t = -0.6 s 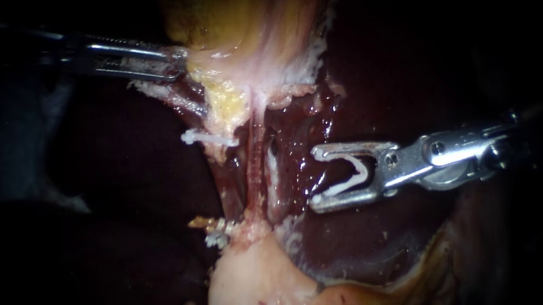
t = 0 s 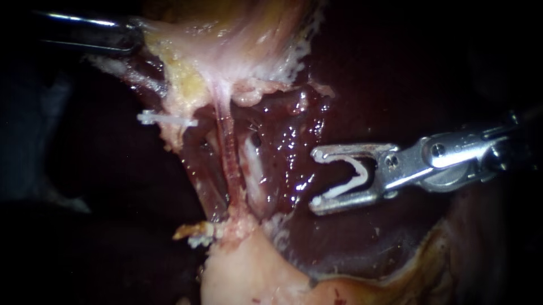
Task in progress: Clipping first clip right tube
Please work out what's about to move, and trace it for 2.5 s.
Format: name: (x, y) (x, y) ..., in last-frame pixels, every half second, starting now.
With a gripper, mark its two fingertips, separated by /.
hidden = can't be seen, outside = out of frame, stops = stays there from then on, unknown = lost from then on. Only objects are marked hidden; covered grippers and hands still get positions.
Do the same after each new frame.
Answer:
white surgical clip: (342, 178) (309, 191) (274, 189) (257, 210) (239, 231) (229, 243)
right gripper: (313, 153)/(311, 208) (282, 168)/(278, 220) (248, 171)/(243, 214) (228, 193)/(226, 238) (207, 214)/(209, 261) (195, 227)/(199, 275)

